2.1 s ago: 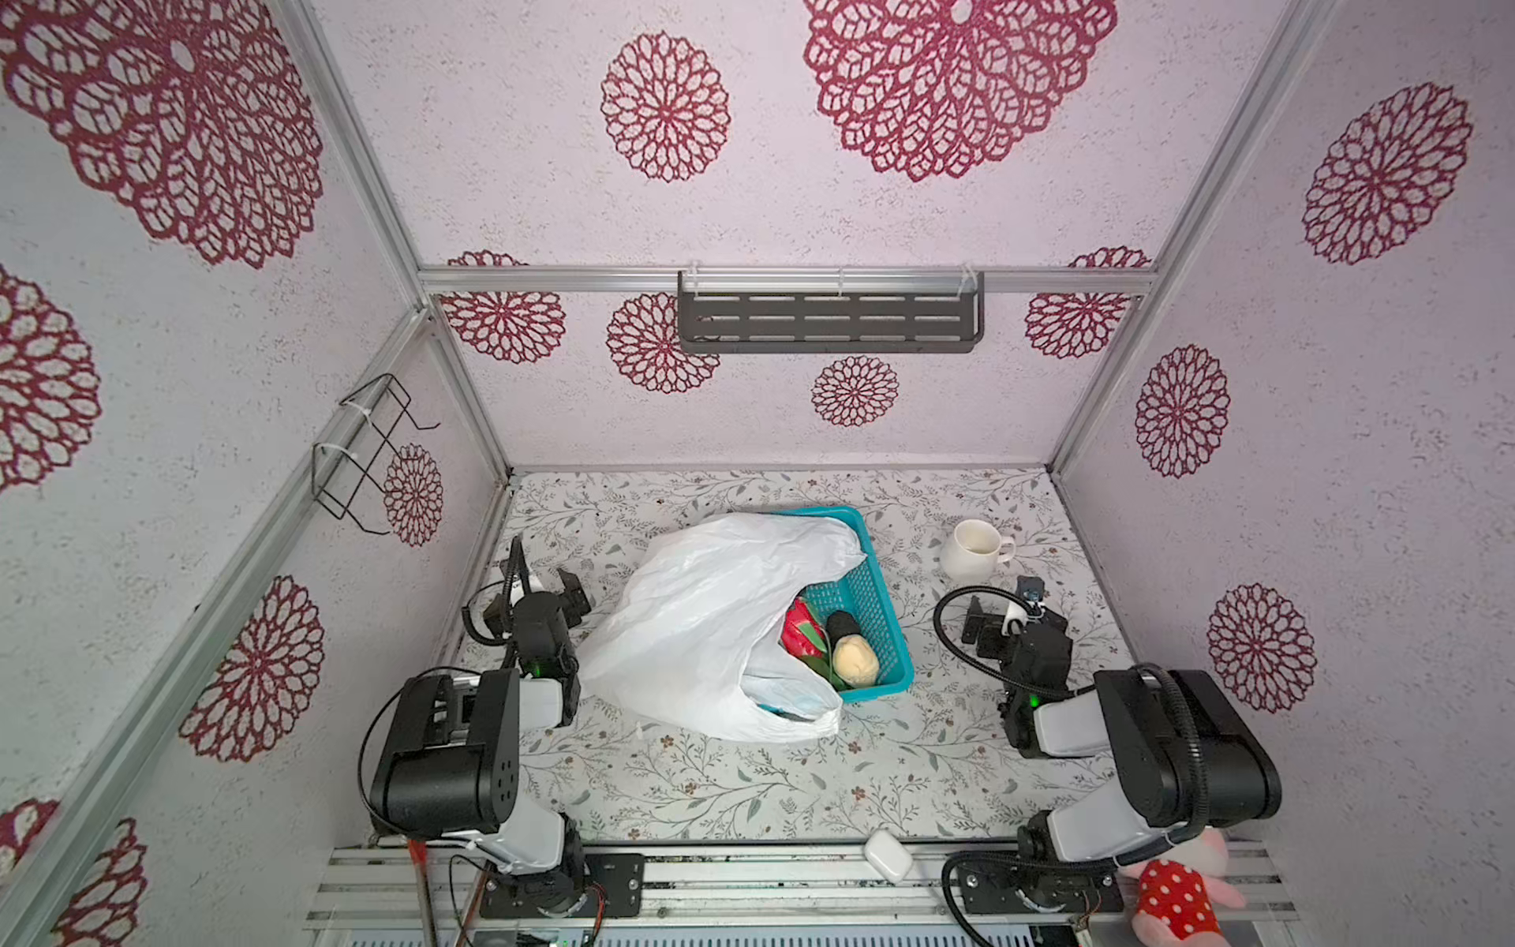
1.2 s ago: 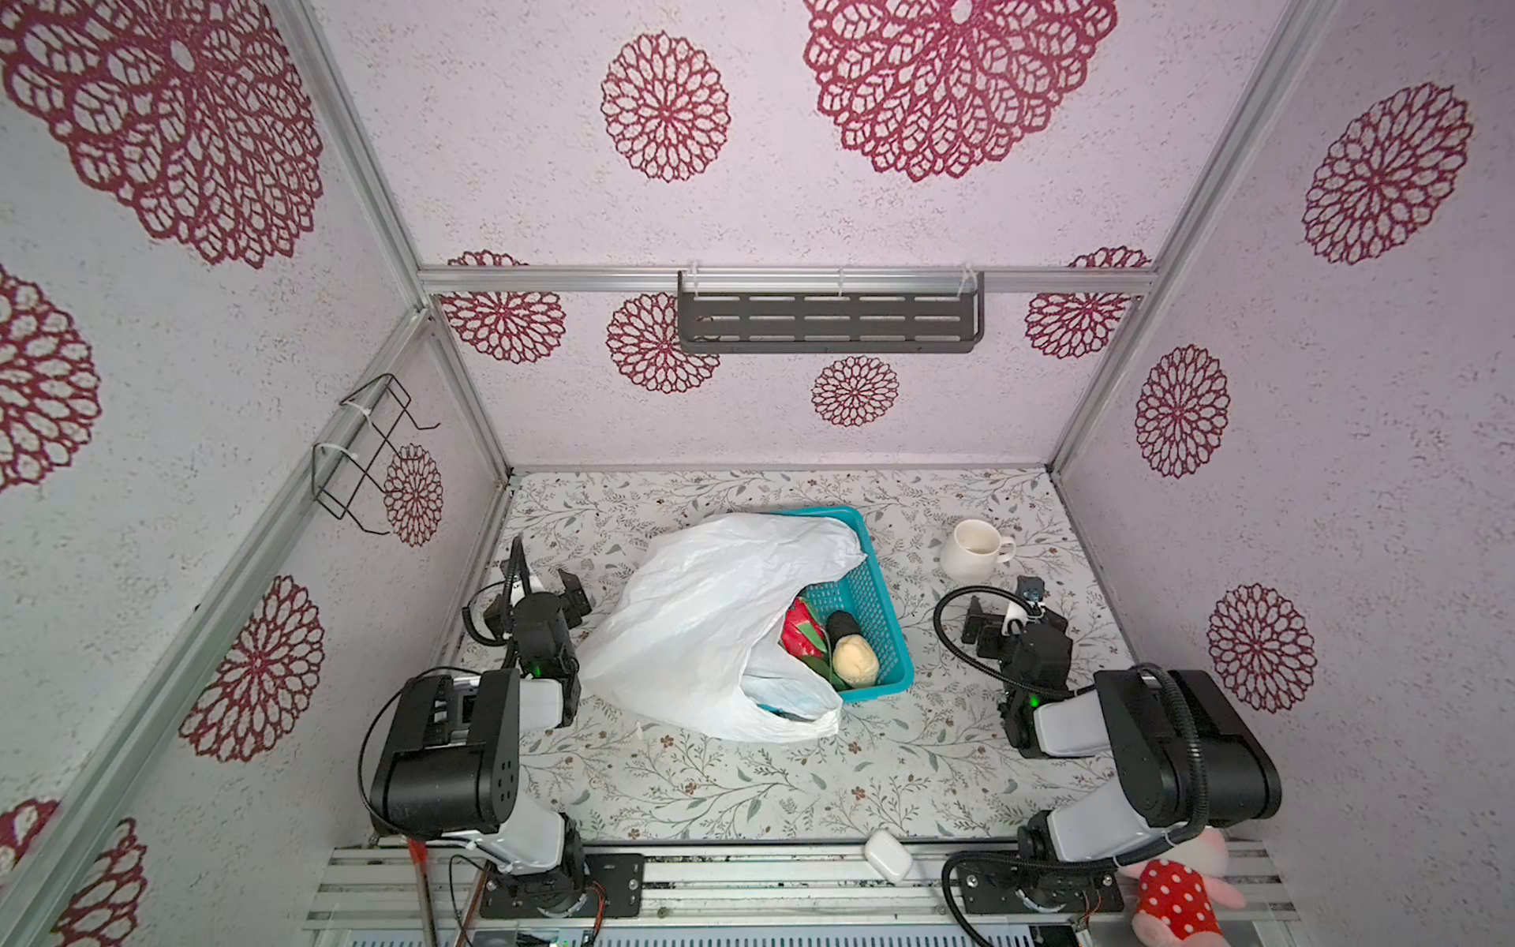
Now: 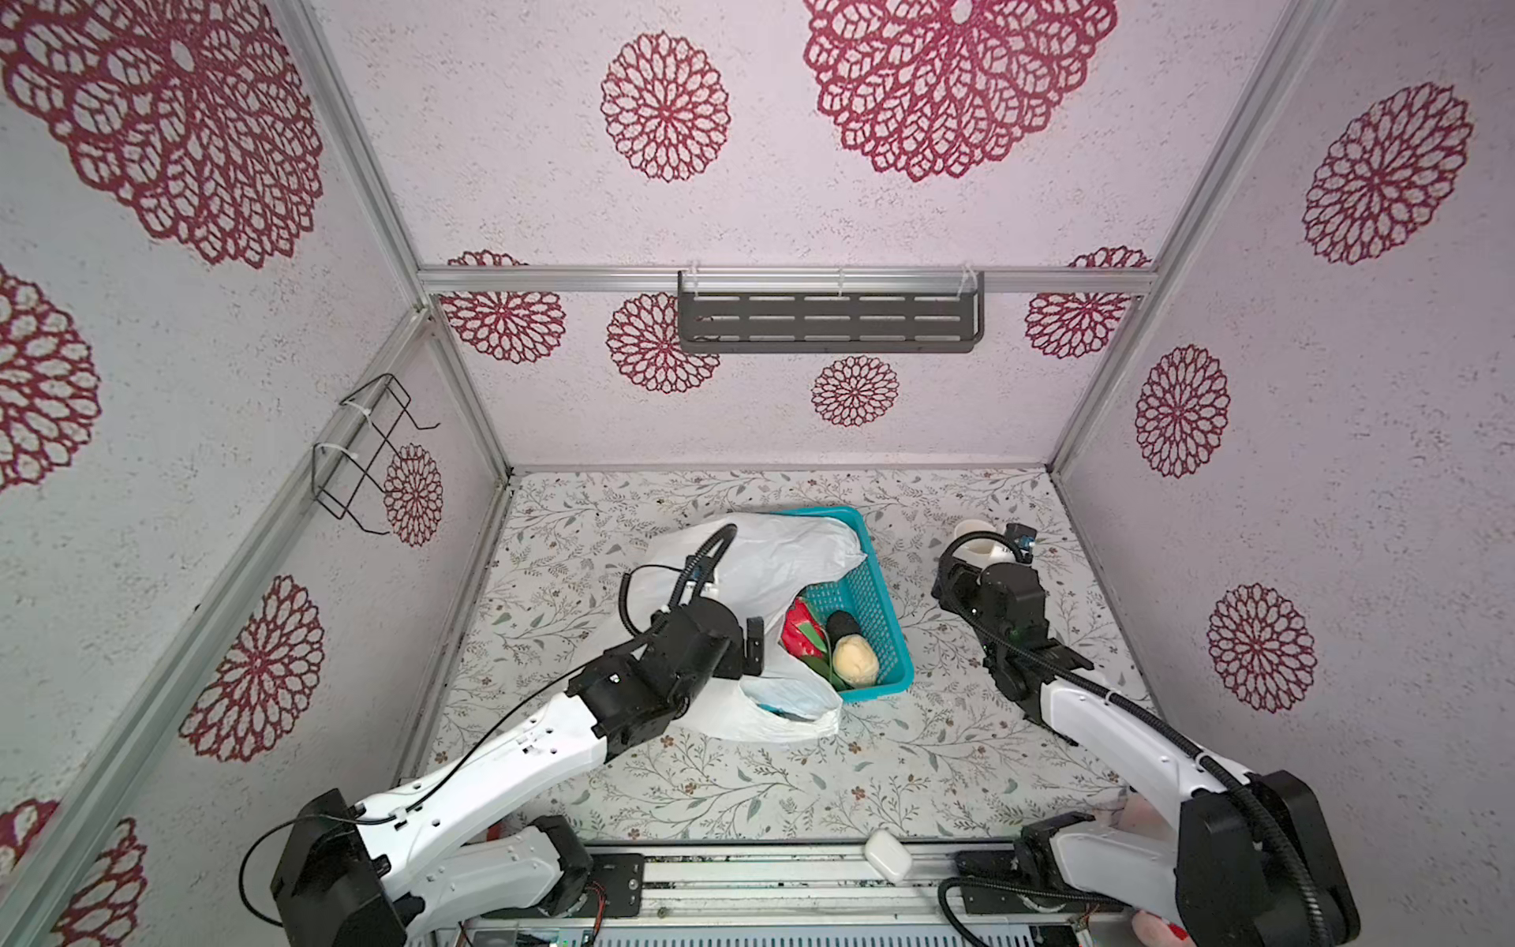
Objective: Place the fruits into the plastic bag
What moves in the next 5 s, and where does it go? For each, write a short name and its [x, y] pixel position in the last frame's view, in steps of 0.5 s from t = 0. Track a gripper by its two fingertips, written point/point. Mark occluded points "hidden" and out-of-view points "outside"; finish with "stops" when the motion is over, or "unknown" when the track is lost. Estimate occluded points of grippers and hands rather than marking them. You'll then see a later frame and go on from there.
white plastic bag: [715, 627] [715, 627] [717, 624] [722, 604] [703, 589] [692, 595] [684, 598] [682, 597] [678, 598] stops
robot's left gripper: [693, 616]/[759, 621] [720, 652]/[774, 663] [732, 655]/[741, 657] [714, 606]/[716, 606] [663, 586]/[665, 586] [639, 586]/[640, 585] [625, 588]/[627, 587] stops
robot's right gripper: [943, 558]/[983, 572] [931, 561]/[971, 574] [928, 557]/[968, 571] [879, 564]/[918, 566] [794, 620]/[839, 601] [778, 624]/[822, 603] [793, 604]/[837, 579] [781, 633]/[822, 610] [754, 639]/[794, 612] [745, 633]/[788, 603] [772, 617]/[807, 602]

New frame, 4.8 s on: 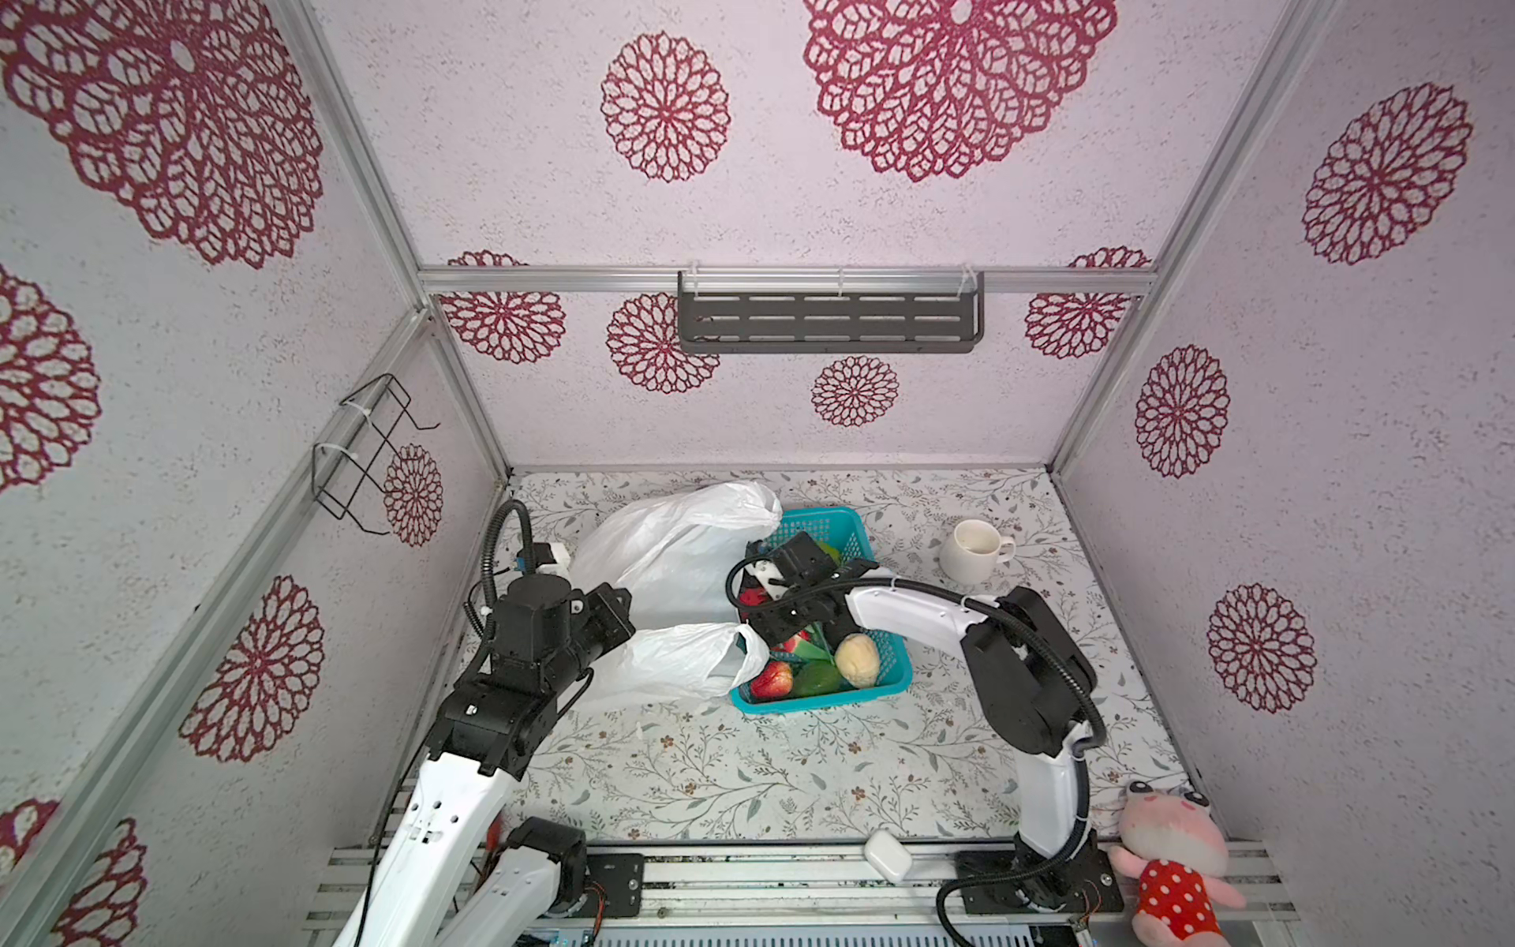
red dragon fruit: [772, 620] [810, 585] [755, 582] [717, 556] [683, 549] [667, 566] hidden hidden hidden hidden hidden
robot's left gripper: [627, 595]/[628, 594] [632, 588]/[633, 587] [636, 584]/[638, 583] [641, 597]/[643, 596] [650, 591]/[652, 590] [639, 572]/[640, 571] [636, 564]/[637, 563] [628, 579]/[629, 578] [616, 588]/[618, 587] stops
robot's right gripper: [753, 628]/[784, 607] [784, 585]/[817, 571] [729, 586]/[756, 565] [689, 557]/[717, 535] [641, 542]/[668, 532] [646, 567]/[672, 562] [625, 635]/[656, 607] [630, 653]/[660, 624] [639, 661]/[670, 631] [643, 659]/[672, 613] [680, 692]/[703, 644]

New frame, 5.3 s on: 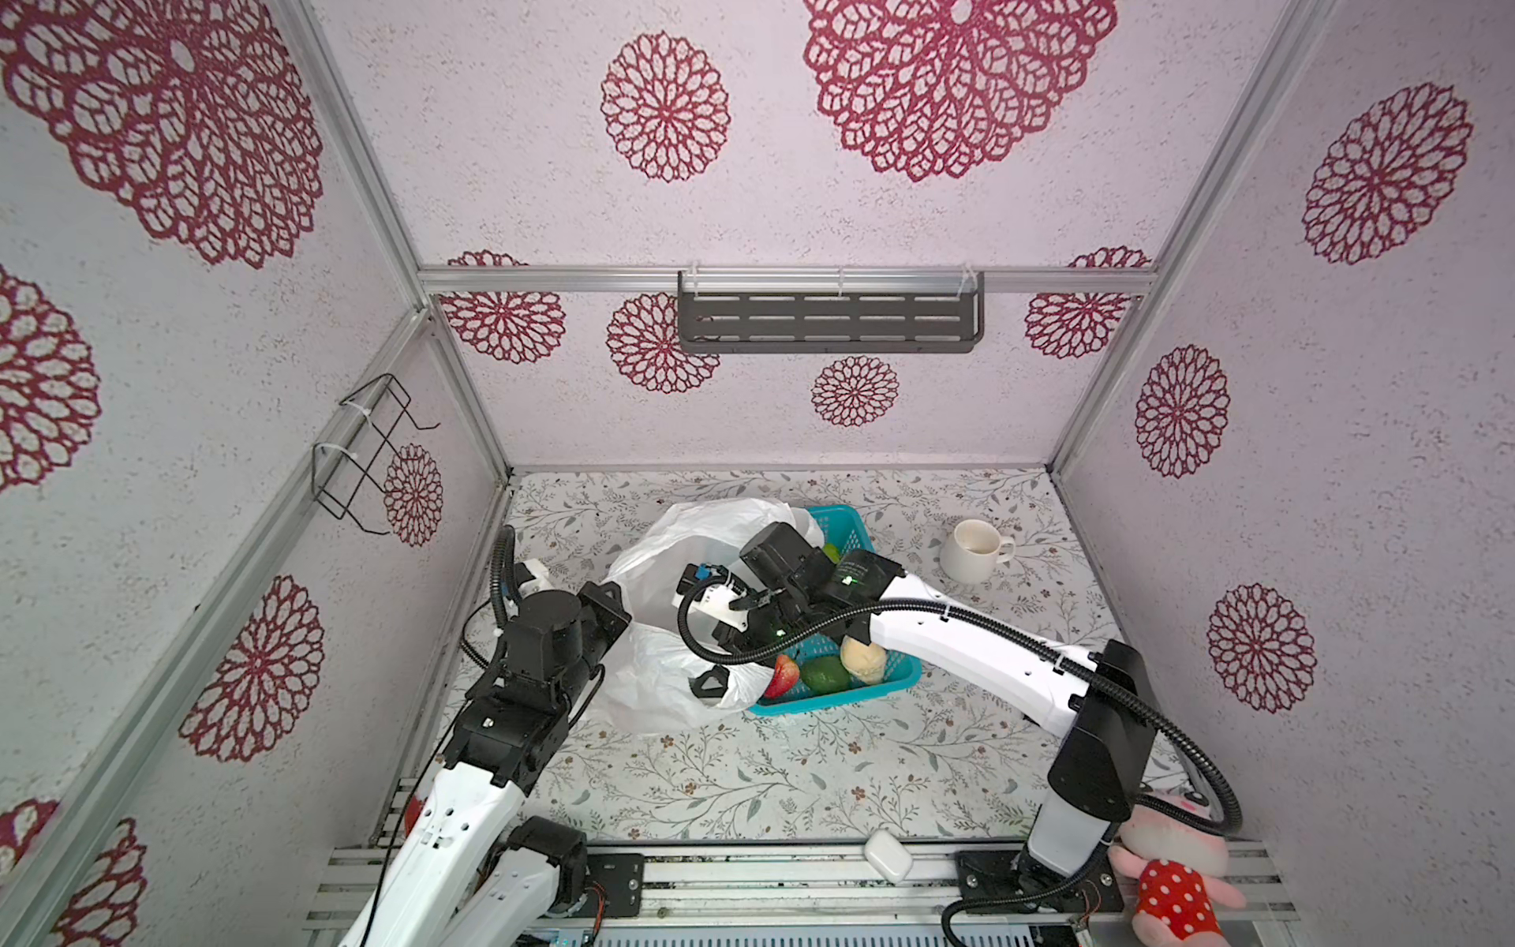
beige round fruit: [864, 658] [864, 658] [864, 658] [864, 658] [855, 661] [850, 665] [843, 650] [815, 619] [757, 598] [715, 577] hidden
robot's right gripper: [696, 692]/[716, 639] [712, 618]/[755, 581] [767, 596]/[817, 572] [825, 614]/[871, 610] [826, 648]/[873, 641] [829, 659]/[873, 651] [829, 666]/[861, 658] [799, 625]/[823, 614] [742, 620]/[756, 601] [692, 554]/[716, 543] [680, 609]/[714, 592]

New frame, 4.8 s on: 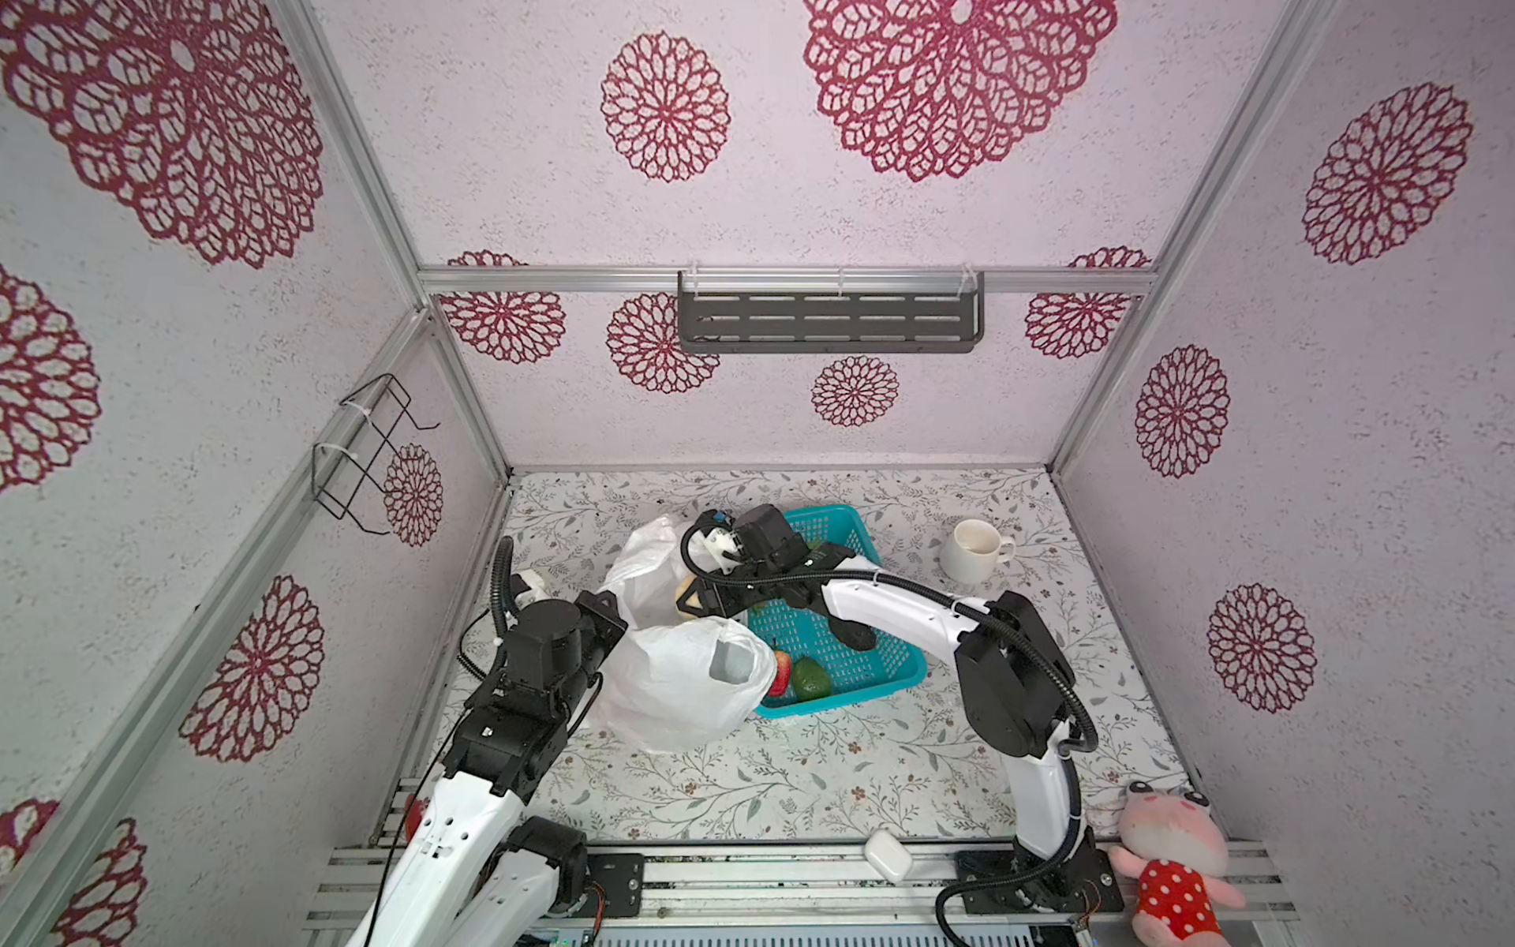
robot's right gripper: [681, 603]/[705, 592] [695, 601]/[732, 579] [764, 554]/[799, 529] [830, 551]/[876, 551] [829, 593]/[875, 595] [826, 591]/[870, 593] [806, 557]/[850, 559] [809, 587]/[852, 586] [805, 608]/[847, 602] [813, 634]/[856, 625] [827, 637]/[847, 632]

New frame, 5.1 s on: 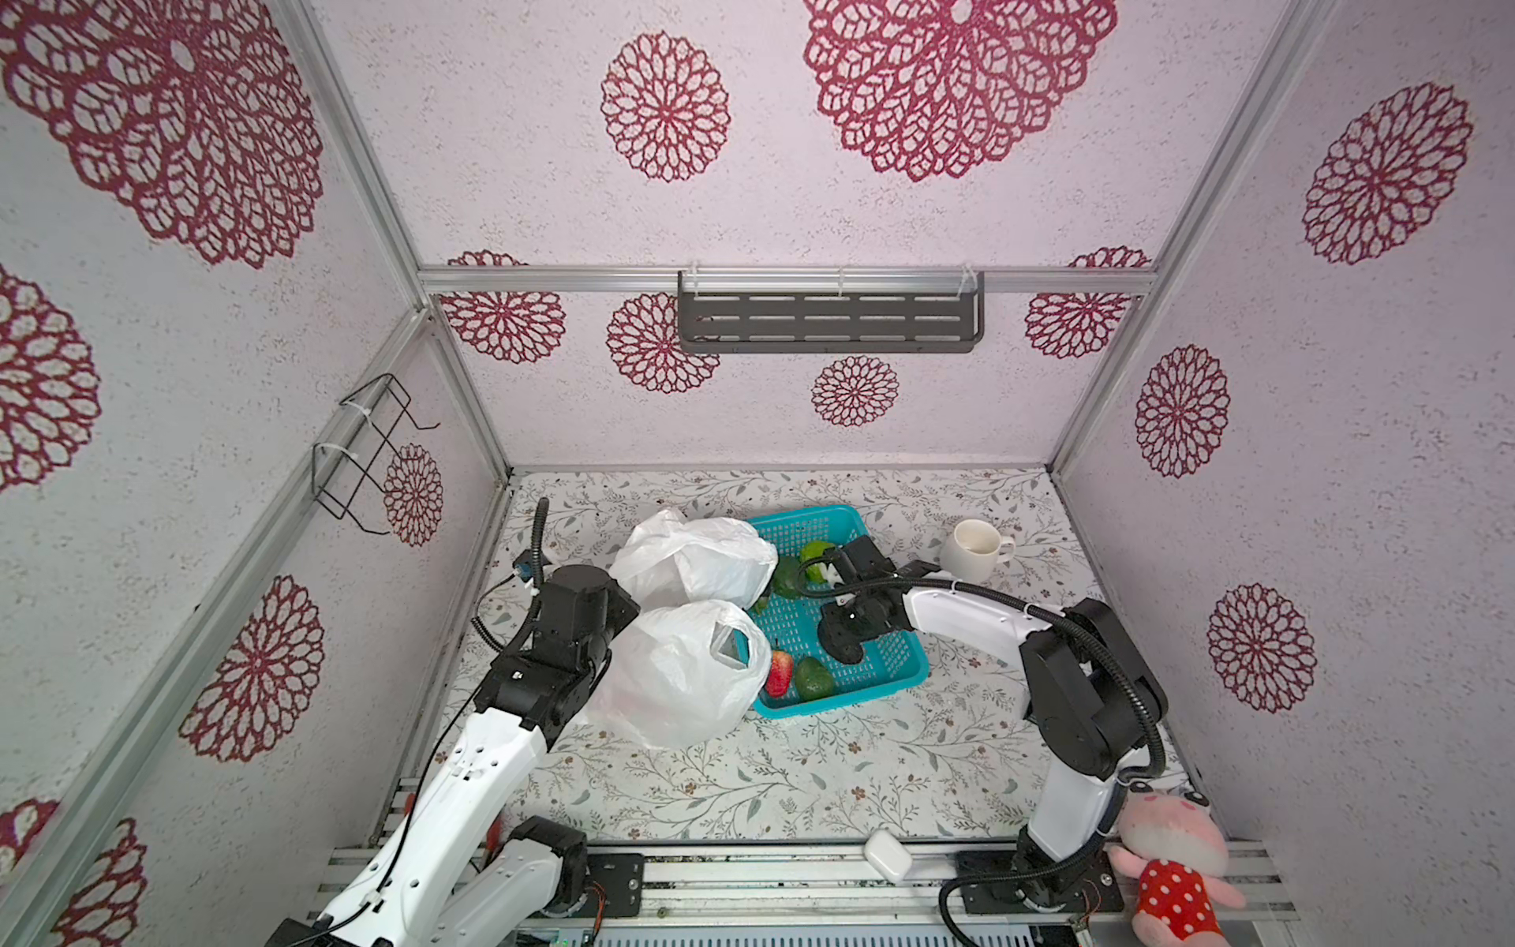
black avocado: [840, 639] [755, 608] [682, 590] hidden hidden hidden hidden hidden hidden hidden hidden
green avocado: [812, 679] [812, 679] [812, 679] [812, 679] [812, 679] [812, 679] [810, 679] [812, 632] [708, 592] [665, 613] [663, 613]
robot's right gripper: [829, 634]/[841, 631] [737, 604]/[752, 594] [668, 597]/[680, 587] [676, 609]/[696, 593] [766, 553]/[788, 546] [796, 658]/[830, 647] [797, 695]/[825, 678] [795, 642]/[820, 629] [699, 608]/[717, 590] [650, 635]/[670, 613] [665, 598]/[693, 569]

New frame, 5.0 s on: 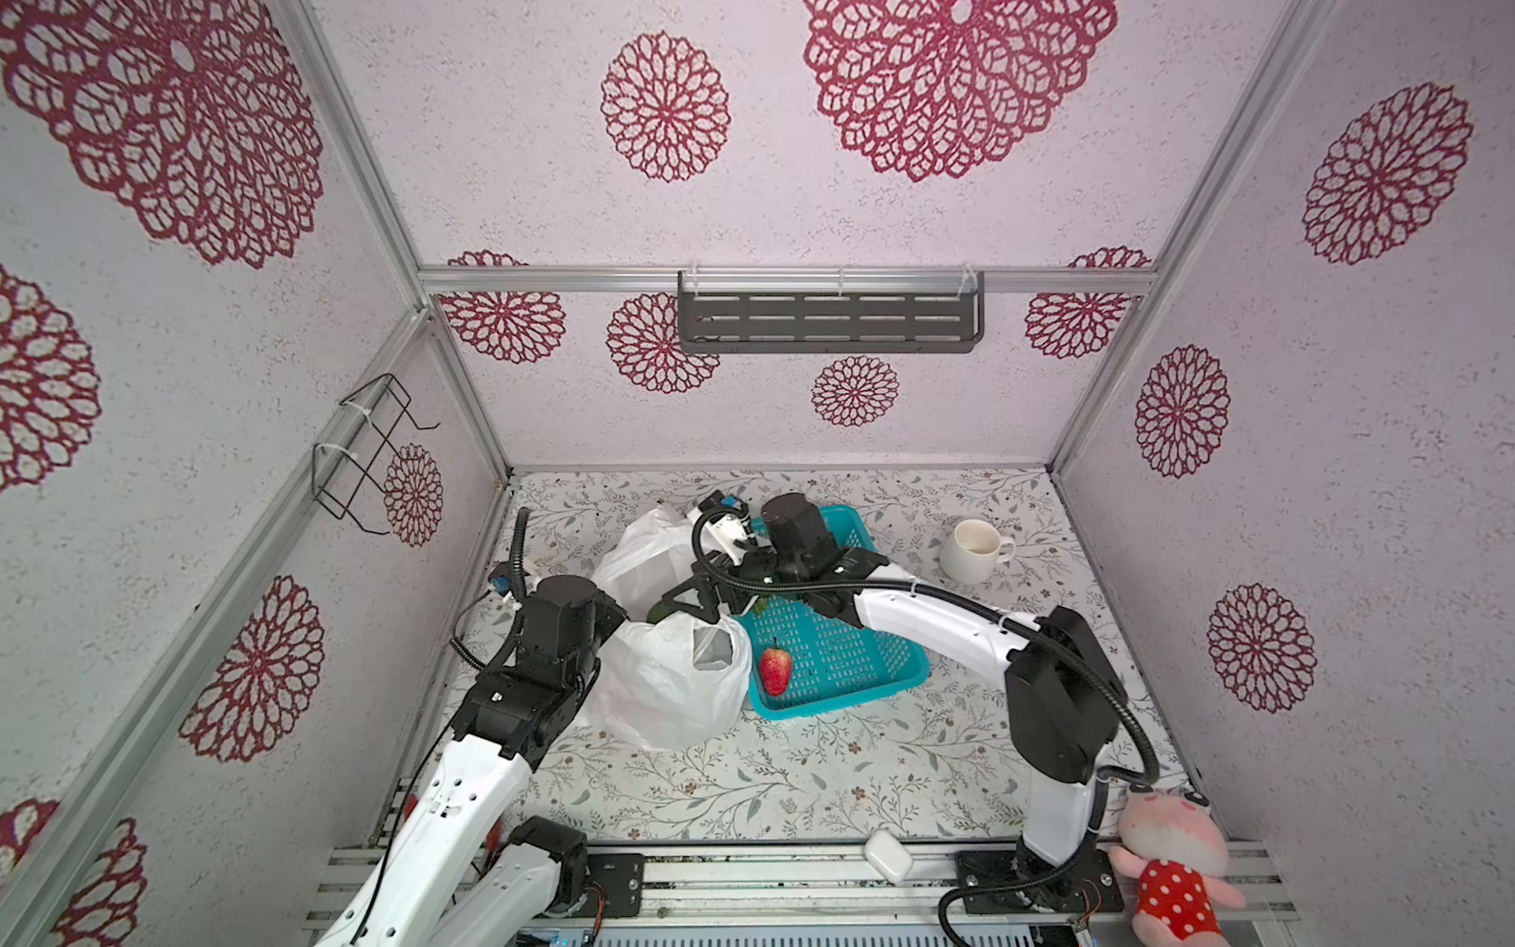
robot's right gripper: [666, 598]/[693, 569] [743, 565]/[772, 543] [748, 558]/[768, 545] [713, 632]/[725, 606] [767, 596]/[764, 570] [767, 580]/[758, 568] [740, 652]/[751, 633] [850, 548]/[880, 540] [801, 545]/[839, 544] [797, 553]/[839, 548] [801, 560]/[833, 556]

